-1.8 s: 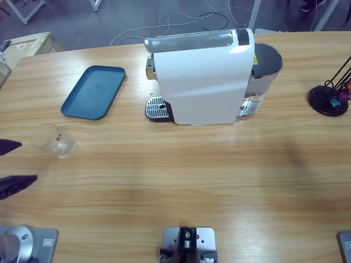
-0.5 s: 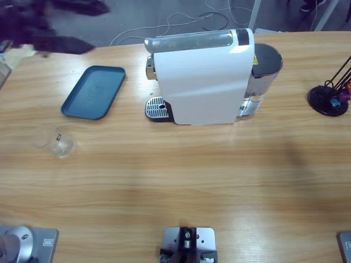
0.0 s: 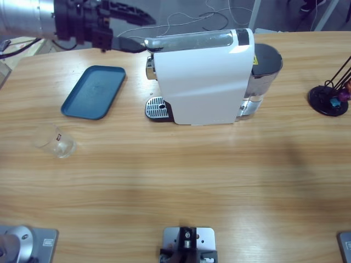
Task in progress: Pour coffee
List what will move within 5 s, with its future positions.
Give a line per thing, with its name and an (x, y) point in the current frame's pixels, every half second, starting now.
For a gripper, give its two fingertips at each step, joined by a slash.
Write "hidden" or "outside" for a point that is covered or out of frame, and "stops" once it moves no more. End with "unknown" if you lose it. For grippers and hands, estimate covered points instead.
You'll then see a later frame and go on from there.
silver coffee machine lever: (189, 41) (190, 41) (218, 23) (229, 15) stops
orange coffee capsule: (349, 87) (349, 87) (349, 87) (349, 87) (349, 87) (349, 86) (349, 86) hidden (338, 42) (193, 25) (160, 27)
left gripper: (156, 22)/(147, 49) (158, 35)/(155, 45) outside (66, 96)/(90, 117) (65, 95)/(91, 118) (64, 95)/(92, 118) (64, 95)/(92, 117) (65, 98)/(94, 120) (63, 99)/(92, 121) (59, 97)/(88, 120) (58, 96)/(87, 119)
right gripper: outside outside outside (338, 97)/(350, 82) (341, 94)/(350, 82) (343, 91)/(350, 82) (343, 91)/(350, 83) outside (333, 53)/(341, 41) (197, 38)/(200, 20) (167, 43)/(168, 26)

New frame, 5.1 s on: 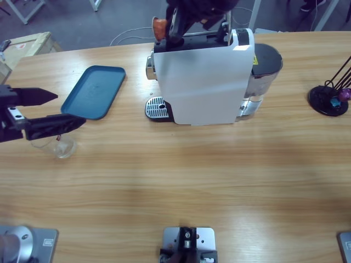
silver coffee machine lever: (229, 15) (229, 15) (229, 15) (228, 15) (227, 15) (220, 15) (193, 25) (188, 34) (188, 40) stops
orange coffee capsule: (161, 29) (168, 34) (173, 37) hidden hidden hidden hidden hidden hidden hidden hidden
left gripper: (58, 96)/(87, 119) (58, 96)/(87, 119) (58, 96)/(86, 119) (55, 94)/(83, 118) (52, 92)/(80, 116) (50, 91)/(78, 115) (49, 91)/(77, 115) (48, 94)/(75, 118) (47, 95)/(75, 119) (9, 82)/(39, 104) (18, 97)/(40, 114)
right gripper: (168, 45)/(169, 28) (174, 46)/(174, 31) (179, 47)/(179, 32) outside outside outside (163, 23)/(165, 16) (162, 33)/(163, 26) (162, 44)/(163, 37) (211, 22)/(219, 12) (249, 53)/(269, 38)

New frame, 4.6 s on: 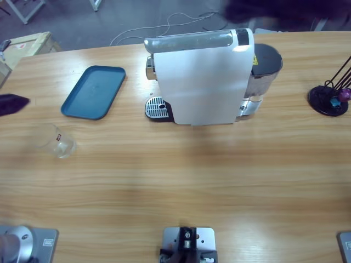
clear glass cup: (54, 141) (54, 141) (54, 141) (54, 140) (53, 140) (52, 139) (55, 138) (69, 139) (96, 105) (126, 94) (145, 92)
left gripper: (0, 78)/(30, 100) (22, 102)/(43, 117) (44, 126)/(56, 134) (58, 138)/(64, 142) (58, 135)/(65, 137) (58, 132)/(66, 133) (59, 127)/(68, 128) (70, 128)/(82, 130) (95, 85)/(110, 111) (127, 74)/(139, 103) (146, 72)/(154, 101)
right gripper: (224, 16)/(233, 5) (256, 62)/(278, 46) (288, 107)/(324, 86) (307, 134)/(350, 109) (306, 134)/(350, 108) (305, 134)/(349, 106) (304, 134)/(348, 106) (309, 131)/(350, 104) (318, 125)/(350, 100) (323, 126)/(350, 100) (325, 128)/(350, 101)

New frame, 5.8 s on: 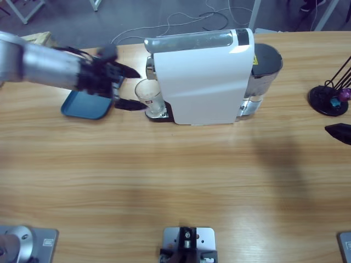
left gripper: (141, 76)/(149, 107) (85, 71)/(107, 93) (81, 76)/(105, 101) (90, 77)/(113, 103) (95, 76)/(117, 101) (95, 76)/(117, 101) (96, 76)/(118, 100) (96, 76)/(118, 100) (96, 76)/(118, 100) (98, 77)/(120, 102) (100, 78)/(121, 103)
right gripper: (325, 128)/(350, 101) outside outside outside (241, 22)/(244, 18) (240, 24)/(242, 19) (239, 25)/(242, 21) (240, 31)/(242, 26) outside (223, 29)/(269, 14) (226, 30)/(271, 14)

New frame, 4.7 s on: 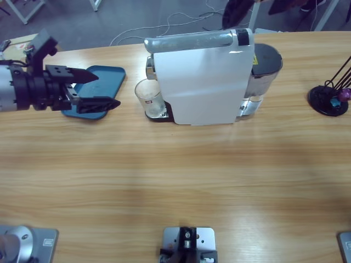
left gripper: (99, 78)/(121, 102) (101, 79)/(122, 104) (102, 80)/(123, 105) (103, 82)/(124, 107) (105, 84)/(125, 110) (106, 85)/(126, 111) (107, 87)/(127, 112) (109, 88)/(129, 112) (111, 87)/(131, 111) (118, 80)/(139, 104) (135, 72)/(152, 96)
right gripper: (223, 29)/(269, 14) (227, 30)/(273, 14) (231, 31)/(277, 15) (245, 53)/(289, 33) (269, 98)/(309, 70) (273, 105)/(312, 77) (276, 112)/(315, 84) (278, 117)/(318, 89) (281, 118)/(321, 90) (290, 119)/(330, 91) (292, 134)/(331, 105)

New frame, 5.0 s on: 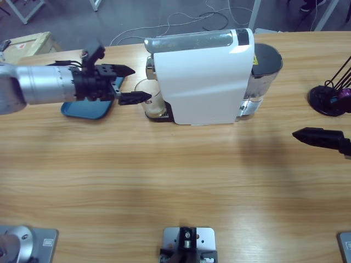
clear glass cup: (150, 98) (150, 98) (146, 95) (146, 95) (146, 95) (146, 95) (147, 96) (135, 95) (120, 95) (93, 84) (84, 80)
left gripper: (135, 72)/(152, 96) (148, 78)/(161, 103) (147, 79)/(161, 104) (129, 61)/(147, 86) (136, 73)/(151, 96) (141, 82)/(156, 104) (143, 86)/(155, 103) (131, 87)/(144, 101) (116, 87)/(130, 99) (87, 79)/(103, 86) (77, 76)/(95, 81)
right gripper: (292, 134)/(331, 105) (286, 127)/(324, 98) (285, 128)/(322, 100) (280, 127)/(317, 100) (276, 130)/(313, 103) (271, 130)/(306, 104) (269, 130)/(305, 104) (269, 130)/(304, 104) (269, 130)/(304, 104) (268, 131)/(303, 105) (267, 132)/(301, 106)

